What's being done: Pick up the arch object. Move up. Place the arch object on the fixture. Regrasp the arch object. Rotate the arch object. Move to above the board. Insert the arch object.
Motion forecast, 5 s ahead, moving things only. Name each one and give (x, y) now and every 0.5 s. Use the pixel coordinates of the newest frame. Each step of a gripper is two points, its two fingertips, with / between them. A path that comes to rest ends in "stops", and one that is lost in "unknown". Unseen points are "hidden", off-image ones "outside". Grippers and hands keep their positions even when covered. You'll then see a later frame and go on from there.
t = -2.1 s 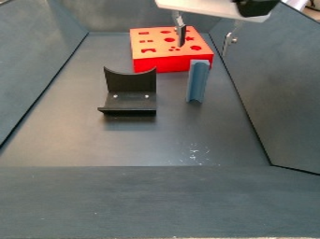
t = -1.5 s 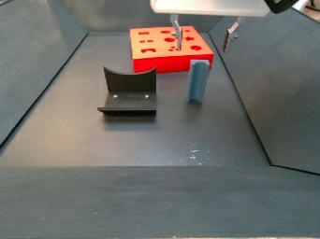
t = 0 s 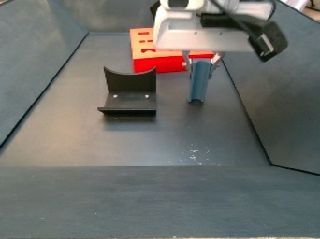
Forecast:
blue arch block: (199, 80) (210, 52) (215, 35) (220, 17) (225, 0) hidden hidden hidden hidden hidden (145, 7)
gripper: (191, 76)/(207, 76) (198, 49)/(217, 48) (203, 22)/(224, 21) outside outside outside outside outside outside outside outside

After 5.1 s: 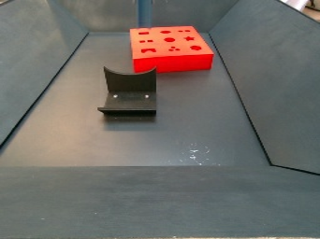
blue arch block: (145, 7) (142, 15) (146, 21) (144, 23) (141, 25) (144, 28) (146, 30) (148, 32) (149, 33) (150, 33) (150, 39)
gripper: (136, 0)/(151, 1) (135, 13)/(149, 13) (138, 18)/(152, 17) (137, 20)/(151, 20) (134, 22)/(147, 22) (136, 25)/(150, 25) (139, 27)/(152, 27) (140, 29)/(154, 29) (142, 30)/(155, 30) (142, 29)/(156, 30) (143, 39)/(156, 39)

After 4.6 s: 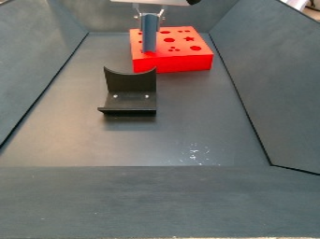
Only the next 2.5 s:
blue arch block: (150, 33) (150, 40) (150, 47) stops
gripper: (143, 30)/(156, 30) (143, 40)/(156, 40) (144, 43)/(157, 44) (144, 44)/(156, 44) (145, 45)/(158, 46) (145, 46)/(158, 46)

